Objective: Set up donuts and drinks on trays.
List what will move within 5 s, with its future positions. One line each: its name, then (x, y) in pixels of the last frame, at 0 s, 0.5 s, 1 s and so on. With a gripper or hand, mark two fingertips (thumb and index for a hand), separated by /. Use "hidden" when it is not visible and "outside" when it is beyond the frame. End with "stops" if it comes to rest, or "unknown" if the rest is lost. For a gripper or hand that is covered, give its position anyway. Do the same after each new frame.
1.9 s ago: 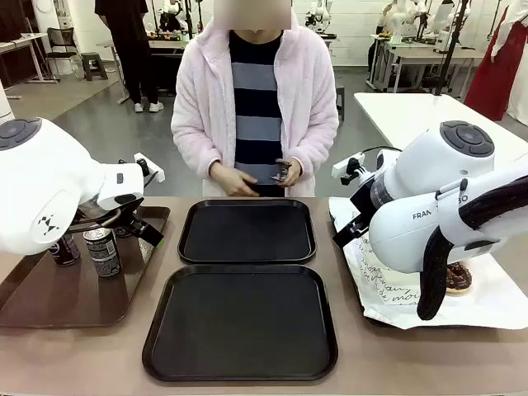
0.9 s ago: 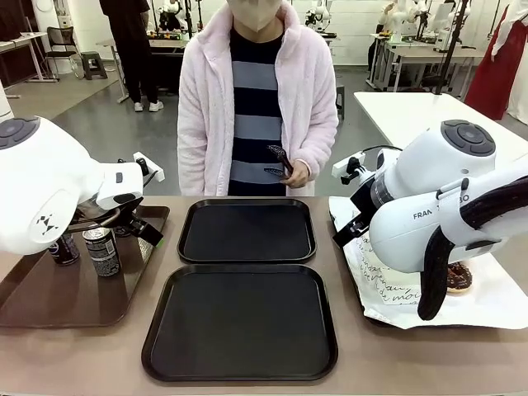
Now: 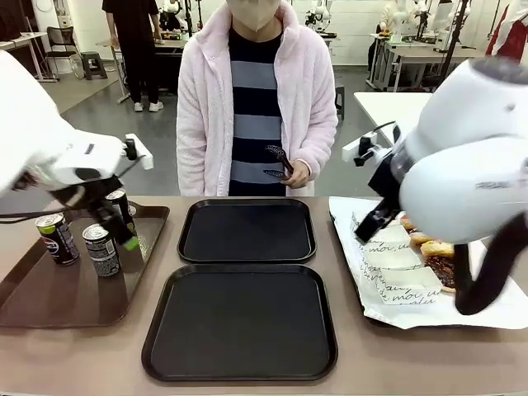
red glazed donut: (420, 222) (420, 222) (420, 222) (420, 222) (420, 222) (420, 222) (419, 222) (414, 212) (402, 186) (388, 162) (363, 146)
white paper box with script: (376, 226) (376, 226) (376, 226) (376, 226) (376, 226) (376, 226) (376, 226) (376, 226) (376, 226) (363, 221) (303, 198)
metal tongs: (281, 163) (282, 164) (285, 165) (287, 167) (310, 167) (378, 171) (429, 186) (431, 194) (404, 182) (379, 171) (359, 160)
hand on the left: outside outside outside outside outside outside outside outside outside (342, 200)/(344, 216) (286, 182)/(288, 194)
hand on the right: (289, 165)/(280, 181) (290, 165)/(282, 182) (292, 166)/(285, 183) (295, 167)/(288, 184) (316, 166)/(315, 183) (374, 167)/(384, 178) (422, 176)/(438, 185) (425, 181)/(440, 193) (393, 176)/(403, 188) (365, 170)/(371, 182) (351, 165)/(355, 174)
robot's left gripper: (137, 244)/(117, 219) (85, 234)/(66, 204) (73, 206)/(55, 198) (12, 142)/(17, 175) outside outside outside outside outside outside (58, 198)/(15, 205)
robot's right gripper: (384, 217)/(356, 239) (433, 219)/(407, 250) (448, 227)/(428, 234) (526, 196)/outside outside outside outside stops

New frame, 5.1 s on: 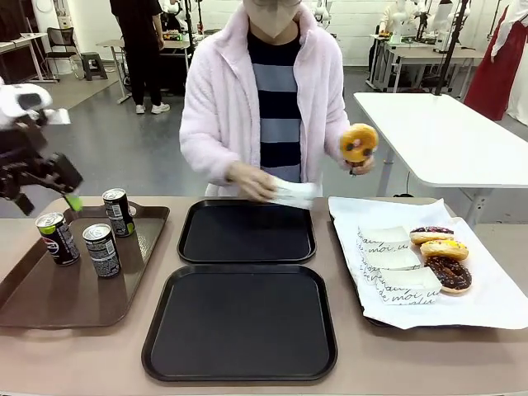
black soda can: (102, 250) (102, 250) (102, 250) (102, 250) (102, 250) (102, 250) (102, 250) (103, 250) (92, 234) (69, 201) (73, 201)
red glazed donut: (358, 143) (300, 156) (243, 170) (264, 201) (285, 232) stops
white paper box with script: (290, 193) (267, 188) (243, 183) (264, 211) (285, 238) stops
metal tongs: (355, 158) (318, 160) (282, 163) (301, 158) (319, 153) (307, 154) (291, 152) (313, 158) (376, 170) (460, 189) (462, 197)
hand on the left: (275, 179)/(276, 190) (250, 173)/(251, 185) (224, 167)/(225, 181) (242, 196)/(240, 210) (259, 224)/(255, 238) outside outside outside outside outside (208, 189)/(202, 198)
hand on the right: (348, 163)/(351, 172) (318, 161)/(320, 170) (289, 159)/(289, 168) (298, 158)/(297, 170) (307, 157)/(304, 172) (296, 161)/(294, 177) (283, 160)/(281, 176) (305, 163)/(304, 177) (370, 170)/(381, 180) (454, 179)/(475, 186) (461, 188)/(476, 201)
robot's left gripper: (73, 207)/(29, 211) (103, 217)/(60, 218) (104, 217)/(61, 217) (111, 218)/(69, 218) (115, 230)/(73, 228) (117, 242)/(76, 241) (117, 249)/(83, 249) (114, 246)/(94, 246) (111, 244)/(86, 245) (81, 189)/(50, 189) (82, 193)/(52, 194)

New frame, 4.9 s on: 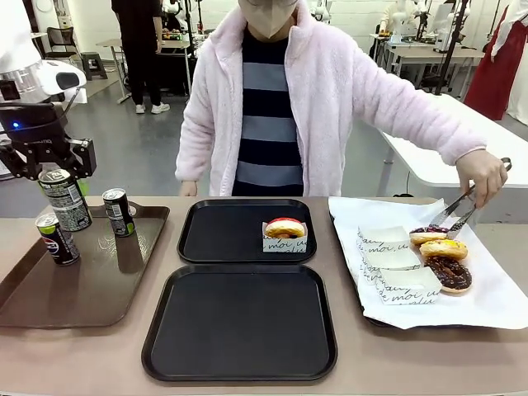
black soda can: (66, 200) (102, 205) (170, 209) (199, 208) (205, 210) (139, 221) (136, 222) (160, 220) (100, 238) (117, 237) (155, 233)
dark donut with pink sprinkles: (431, 236) (441, 193) (408, 163) (389, 150) (323, 130) (263, 147) (239, 171) (263, 239) (290, 320) (291, 328) (291, 328)
white paper box with script: (384, 243) (384, 243) (384, 243) (375, 215) (244, 176) (238, 176) (239, 188) (266, 255) (289, 333) (289, 337) (289, 337)
metal tongs: (466, 200) (446, 186) (399, 172) (387, 161) (340, 146) (297, 151) (284, 150) (304, 155) (319, 157) (312, 159) (306, 158)
hand on the left: (196, 194)/(190, 203) (257, 167)/(252, 177) (370, 223)/(376, 233) (360, 210)/(365, 224) (228, 169)/(230, 181) (221, 165)/(224, 180) (222, 172)/(223, 189) (245, 230)/(244, 256) (265, 284)/(259, 311) (246, 219)/(238, 228) outside
hand on the right: (465, 191)/(479, 205) (445, 177)/(463, 184) (388, 167)/(395, 181) (375, 163)/(382, 175) (346, 146)/(348, 158) (305, 148)/(305, 159) (295, 150)/(294, 162) (311, 155)/(313, 171) (323, 157)/(325, 173) (316, 159)/(316, 177) (309, 159)/(309, 177)
robot's left gripper: (82, 192)/(51, 193) (114, 197)/(85, 196) (182, 203)/(157, 201) (213, 204)/(190, 201) (217, 208)/(194, 204) (136, 220)/(109, 215) (145, 222)/(119, 216) (188, 214)/(165, 210) (105, 237)/(81, 227) (143, 231)/(119, 223) (207, 202)/(184, 198)

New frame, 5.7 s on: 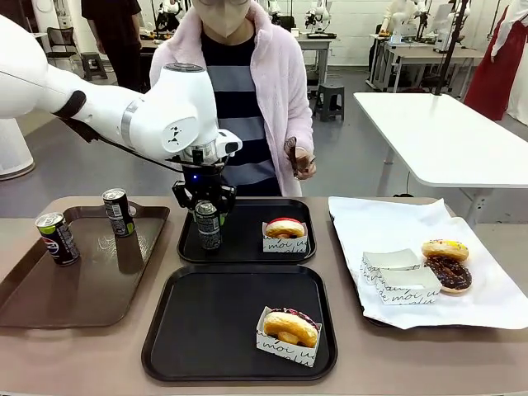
yellow glazed donut: (444, 250) (444, 250) (444, 250) (443, 249) (426, 233) (405, 204) (386, 170) (380, 158) (381, 155) (357, 142) (283, 141)
chocolate sprinkle donut: (449, 274) (449, 274) (449, 274) (449, 272) (436, 252) (426, 245) (427, 253) stops
white paper box with script: (392, 266) (392, 266) (392, 266) (392, 266) (392, 266) (392, 266) (392, 266) (392, 266) (389, 259) (318, 163) (245, 178)
metal tongs: (297, 158) (377, 174) (472, 194) (485, 215) (462, 200) (424, 186) (381, 173) (366, 169) (370, 167) (351, 159) (302, 147)
hand on the left: outside (235, 167)/(229, 175) (245, 167)/(240, 173) (248, 167)/(243, 173) (247, 168)/(243, 174) (255, 167)/(250, 173) (270, 164)/(262, 172) (361, 210)/(362, 226) (371, 239)/(369, 262) (297, 151)/(299, 164) (229, 161)/(232, 177)
hand on the right: (299, 159)/(298, 177) (377, 168)/(395, 180) (470, 186)/(487, 196) (482, 210)/(496, 222) (459, 192)/(470, 205) (418, 178)/(427, 190) (371, 168)/(376, 180) (352, 164)/(359, 177) (354, 165)/(361, 177) (345, 163)/(347, 173) (314, 145)/(313, 159)
robot's left gripper: (220, 223)/(199, 220) (220, 226)/(191, 222) (220, 212)/(186, 207) (196, 209)/(159, 202) (192, 215)/(155, 208) (192, 212)/(155, 205) (113, 182)/(73, 180) (61, 179)/(18, 182) (62, 181)/(19, 184) (64, 197)/(23, 199) (67, 220)/(26, 220)

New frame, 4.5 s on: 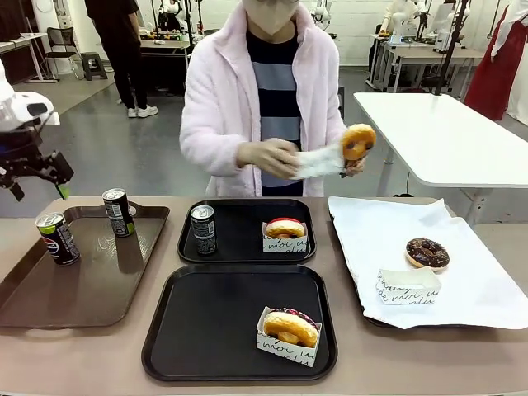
black and green Pepsi can: (58, 238) (58, 238) (58, 238) (58, 238) (55, 241) (50, 243) (40, 229) (15, 206) (18, 207) (30, 211) (79, 232)
yellow glazed donut: (357, 142) (283, 141) (247, 160) (251, 162) (270, 213) (291, 289) stops
chocolate sprinkle donut: (427, 254) (427, 254) (427, 254) (427, 254) (427, 254) (427, 254) (427, 254) (427, 254) (427, 254) (426, 251) (420, 235)
white paper box with script: (318, 163) (245, 178) (247, 178) (254, 174) (274, 225) (291, 299) stops
metal tongs: (351, 159) (302, 147) (287, 151) (300, 143) (330, 147) (343, 150) (323, 153) (300, 156) (315, 166) (332, 176) (355, 183)
hand on the left: (297, 151)/(299, 164) (229, 161)/(232, 177) (229, 162)/(234, 176) (233, 159)/(238, 174) (251, 206)/(255, 227) (271, 250)/(269, 274) (252, 161)/(252, 173) (221, 154)/(218, 161) (219, 154)/(217, 160) (220, 154)/(218, 161) (236, 156)/(234, 163)
hand on the right: (345, 163)/(347, 173) (314, 145)/(313, 159) (297, 146)/(293, 158) (311, 148)/(305, 163) (333, 150)/(328, 166) (341, 152)/(338, 169) (326, 155)/(320, 172) (301, 158)/(298, 174) (310, 162)/(315, 176) (322, 168)/(333, 179) (342, 176)/(355, 186)
robot's left gripper: (64, 197)/(23, 199) (67, 220)/(26, 220) (72, 229)/(33, 228) (72, 232)/(42, 232) (61, 232)/(52, 232) (64, 236)/(39, 237) (58, 220)/(34, 218) (29, 197)/(4, 191) (29, 197)/(4, 191) (51, 202)/(27, 195) (124, 223)/(102, 213)

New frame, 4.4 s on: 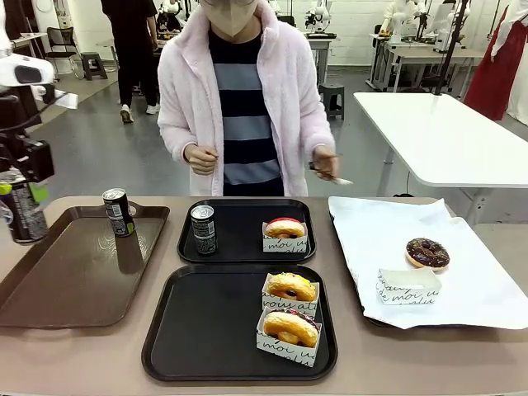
black and green Pepsi can: (21, 207) (69, 228) (118, 249) (167, 270) (180, 285) (187, 297) stops
chocolate sprinkle donut: (427, 254) (421, 238) (415, 222) (408, 206) (378, 171) (372, 162) (369, 146) (305, 144) (255, 164) (249, 164) (275, 189)
white paper box with script: (408, 286) (408, 286) (408, 286) (408, 286) (408, 286) (406, 285) (357, 168) (246, 184) (250, 185) (251, 179) (275, 199)
metal tongs: (328, 174) (350, 181) (373, 188) (395, 196) (360, 170) (353, 165) (353, 154) (315, 153) (295, 159) (291, 155) (336, 144)
hand on the left: (217, 153)/(215, 160) (233, 156)/(231, 162) (248, 158)/(246, 164) (264, 161)/(262, 167) (347, 199)/(348, 214) (398, 268)/(403, 290) (339, 163)/(342, 177) (233, 169)/(238, 186) (232, 169)/(240, 184) (231, 167)/(241, 177) (257, 186)/(265, 197)
hand on the right: (318, 166)/(328, 177) (338, 175)/(350, 184) (358, 183)/(372, 191) (379, 192)/(394, 198) (348, 168)/(353, 179) (341, 162)/(346, 174) (339, 154)/(345, 166) (321, 154)/(318, 169) (308, 153)/(305, 166) (301, 151)/(299, 163) (326, 153)/(322, 167)
robot's left gripper: (38, 199)/(14, 193) (114, 219)/(91, 210) (153, 238)/(132, 226) (184, 265)/(164, 251) (195, 285)/(177, 271) (202, 294)/(185, 280) (204, 294)/(184, 277) (206, 293)/(180, 270) (209, 281)/(182, 258) (188, 233)/(158, 213) (145, 219)/(112, 206)

